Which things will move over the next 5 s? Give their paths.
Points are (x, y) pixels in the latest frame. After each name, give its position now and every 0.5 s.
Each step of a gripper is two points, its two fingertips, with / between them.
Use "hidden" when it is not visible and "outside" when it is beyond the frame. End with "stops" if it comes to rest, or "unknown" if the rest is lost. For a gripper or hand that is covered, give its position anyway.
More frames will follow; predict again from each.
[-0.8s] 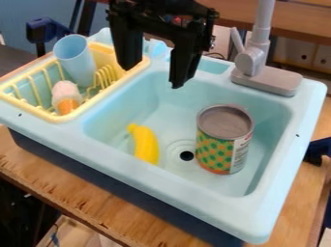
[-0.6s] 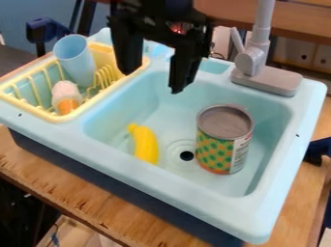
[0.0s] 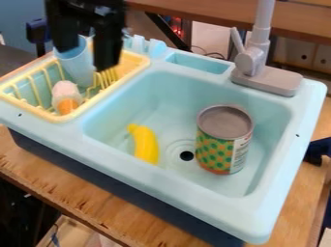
light blue plastic cup: (76, 60) (76, 60) (76, 60) (77, 60) (72, 59) (67, 57) (72, 52) (92, 43) (100, 47) (106, 55) (111, 63)
black robot gripper: (68, 51)/(104, 70) (43, 43)/(75, 52) (51, 47)/(80, 58) (59, 51)/(85, 64) (60, 51)/(81, 64) (59, 51)/(74, 63) (67, 46)/(77, 57) (88, 33)/(98, 44) (98, 38)/(110, 48) (106, 46)/(120, 57) (113, 55)/(130, 67)

